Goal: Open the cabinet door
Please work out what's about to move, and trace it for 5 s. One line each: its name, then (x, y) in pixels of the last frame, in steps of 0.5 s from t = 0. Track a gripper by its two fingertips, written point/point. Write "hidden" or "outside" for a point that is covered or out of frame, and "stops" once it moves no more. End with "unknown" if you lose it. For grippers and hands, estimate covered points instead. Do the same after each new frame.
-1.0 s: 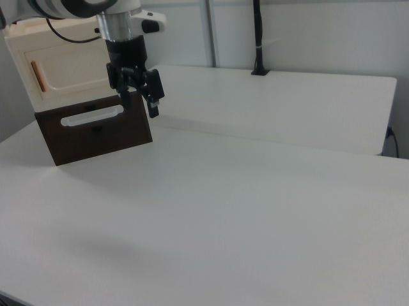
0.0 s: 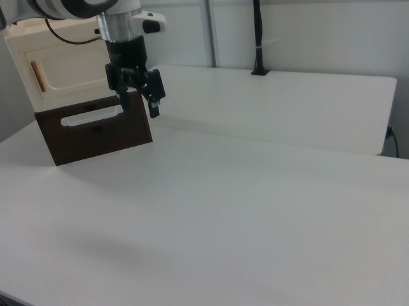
gripper: (154, 117)/(129, 109) (153, 119)/(126, 114) (116, 102)/(85, 96) (90, 86)/(59, 85) (67, 73)/(39, 76) (45, 69)/(18, 72) (43, 76)/(21, 80) (44, 74)/(26, 77) (41, 74)/(29, 78) (41, 75)/(31, 77) (40, 75)/(35, 76)

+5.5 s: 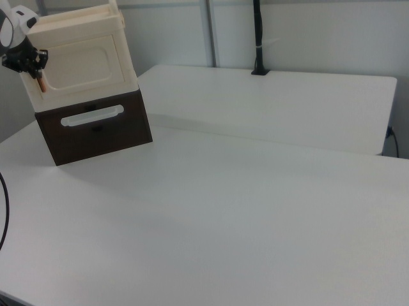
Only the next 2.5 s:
cream cabinet door with orange handle: (77, 67) (79, 70) (82, 72) (86, 74) (89, 75) (93, 76)
gripper: (40, 76)/(35, 77) (42, 84)/(37, 84) (69, 104)/(44, 105) (102, 99)/(66, 98) (121, 103)/(85, 99) (109, 113)/(81, 110)

